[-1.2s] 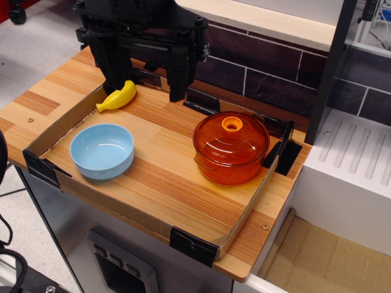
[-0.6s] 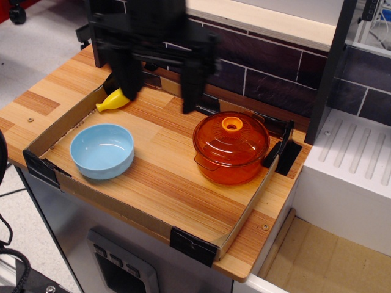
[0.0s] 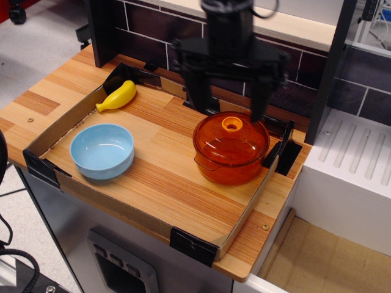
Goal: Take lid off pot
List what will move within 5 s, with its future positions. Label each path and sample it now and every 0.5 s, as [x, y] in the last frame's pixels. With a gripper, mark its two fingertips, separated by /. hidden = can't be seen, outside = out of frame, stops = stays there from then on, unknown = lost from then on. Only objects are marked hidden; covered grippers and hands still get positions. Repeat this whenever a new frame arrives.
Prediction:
transparent orange pot lid: [231, 139] [231, 139] [231, 139] [232, 138] [232, 137] [219, 93] [190, 73] [170, 85] [163, 106] [164, 117] [166, 122]
black robot gripper: [202, 110]/[257, 121] [216, 126]/[269, 136] [211, 132]/[261, 143] [213, 134]/[251, 142] [218, 132]/[244, 136] [201, 87]/[227, 87] [171, 68]/[197, 67] [154, 80]/[178, 81] [148, 102]/[171, 104] [147, 113]/[177, 117] [144, 102]/[186, 108]

